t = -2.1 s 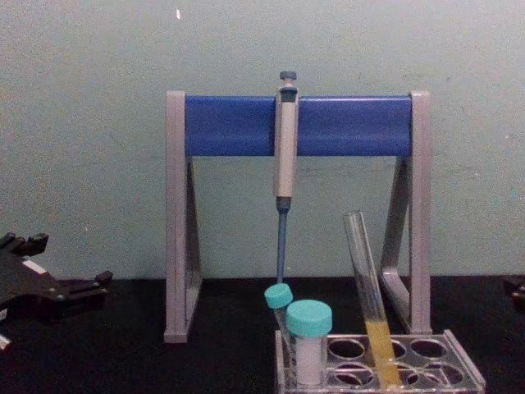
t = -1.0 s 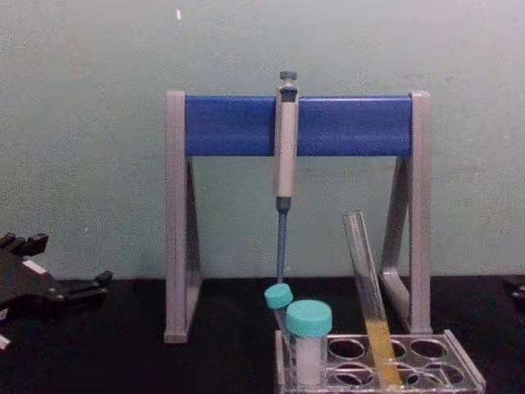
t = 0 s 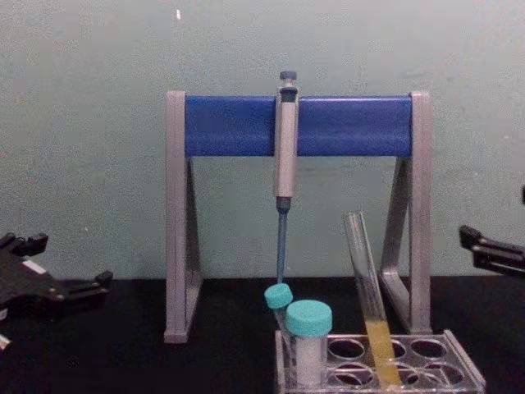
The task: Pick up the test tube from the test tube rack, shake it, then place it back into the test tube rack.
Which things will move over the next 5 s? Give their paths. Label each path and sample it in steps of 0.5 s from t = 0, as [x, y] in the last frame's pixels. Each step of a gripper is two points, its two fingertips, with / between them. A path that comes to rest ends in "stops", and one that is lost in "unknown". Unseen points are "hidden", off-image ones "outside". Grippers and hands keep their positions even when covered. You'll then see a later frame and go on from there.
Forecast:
robot's right gripper: [463, 232]/[523, 190] [399, 239]/[452, 192] [361, 249]/[410, 205] [339, 263]/[385, 226] [335, 264]/[379, 231] [334, 272]/[378, 239] [334, 271]/[377, 238] [335, 270]/[376, 239] [344, 262]/[367, 245] [353, 257]/[363, 249] [353, 257]/[363, 249]

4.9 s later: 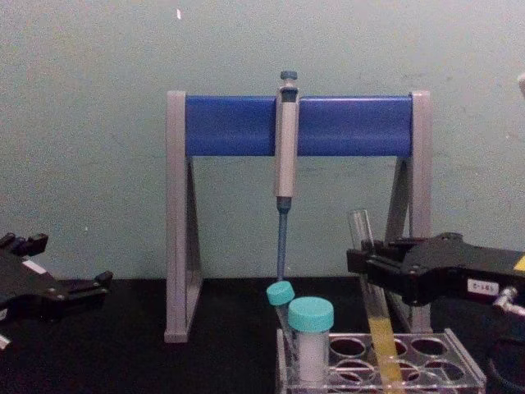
glass test tube with yellow liquid: [376, 303] [376, 281] [387, 238] [410, 205] [403, 217] [432, 238] [446, 210] [452, 189] [453, 197] [447, 201] [419, 194]
robot's right gripper: [353, 257]/[363, 249] [351, 239]/[362, 232] [371, 174]/[382, 168] [406, 151]/[418, 147] [384, 156]/[396, 151] [406, 171]/[414, 164] [468, 158]/[479, 151] [417, 121]/[429, 117] [395, 115]/[403, 112] [457, 139]/[464, 134] [435, 133]/[447, 125]

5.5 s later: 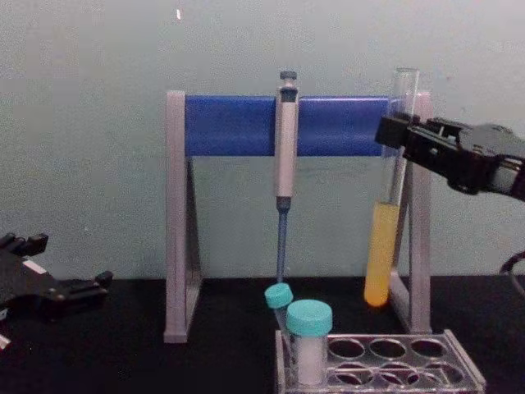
glass test tube with yellow liquid: [390, 187] [394, 193] [398, 199] [402, 204] [402, 229] [399, 251] [394, 270] [389, 285] [384, 298] [381, 303] [380, 303]
robot's right gripper: [382, 125]/[392, 120] [416, 151]/[424, 145] [419, 126]/[429, 121] [393, 144]/[403, 139] [395, 168]/[404, 163] [390, 192]/[399, 187] [381, 214]/[390, 209] [374, 233]/[383, 227] [369, 249]/[378, 243] [366, 256]/[375, 250] [366, 255]/[375, 249]

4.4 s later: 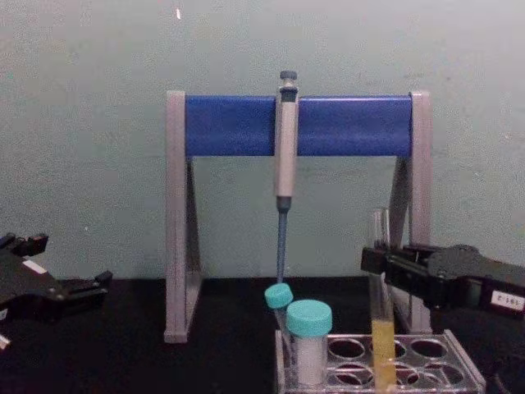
robot's right gripper: [367, 255]/[376, 249] [366, 255]/[375, 249] [359, 258]/[378, 245] [352, 264]/[386, 241] [352, 257]/[388, 230] [423, 153]/[474, 140] [468, 237]/outside [474, 281]/outside [473, 279]/outside stops

